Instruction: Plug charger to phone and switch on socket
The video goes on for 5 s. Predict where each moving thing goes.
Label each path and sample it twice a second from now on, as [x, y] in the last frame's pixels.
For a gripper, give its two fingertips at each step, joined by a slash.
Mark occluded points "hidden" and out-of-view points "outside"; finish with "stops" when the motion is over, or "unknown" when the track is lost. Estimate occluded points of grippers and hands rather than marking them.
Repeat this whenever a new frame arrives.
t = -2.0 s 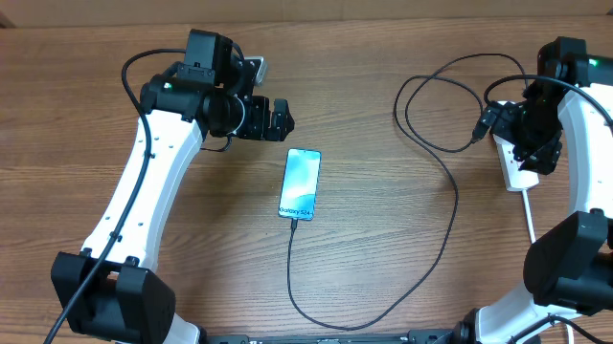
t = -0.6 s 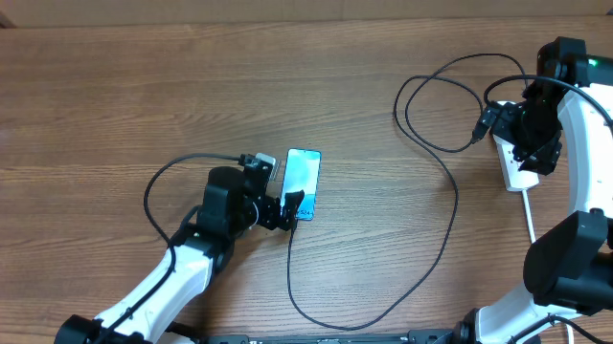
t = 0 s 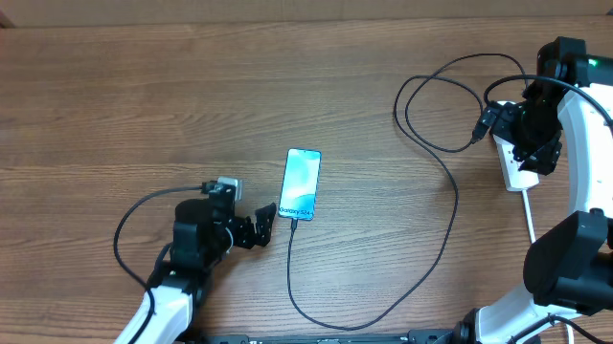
robot's left gripper: [233, 201]/[272, 208] [214, 204]/[255, 209] [191, 214]/[235, 214] [175, 200]/[225, 205] stops

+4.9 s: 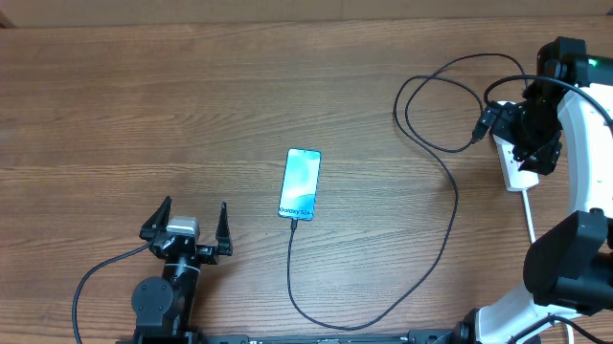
robot's right gripper: [474, 141]/[519, 166] [474, 141]/[519, 166] [474, 141]/[520, 166] [474, 141]/[520, 166] [475, 138]/[520, 163] [485, 117]/[531, 143] [506, 109]/[557, 138] [511, 110]/[564, 139] [480, 135]/[532, 159] [471, 155]/[521, 178] [474, 158]/[524, 182]

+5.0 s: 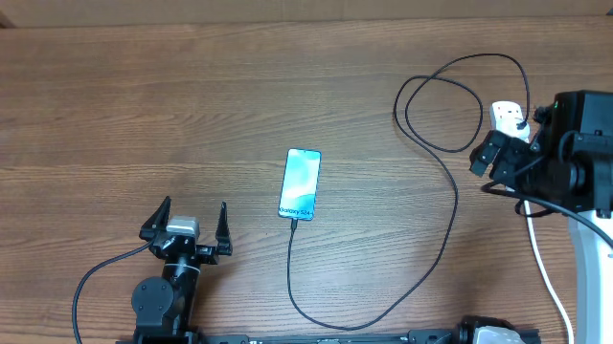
robot's right gripper: [474, 158]/[524, 182] [460, 193]/[509, 216] [462, 180]/[510, 203] [434, 125]/[475, 136] [412, 159]/[450, 165] [409, 177]/[446, 179] [406, 195]/[443, 194] [406, 204]/[442, 202] [400, 209]/[437, 204] [403, 210]/[441, 204] [401, 209]/[440, 199]

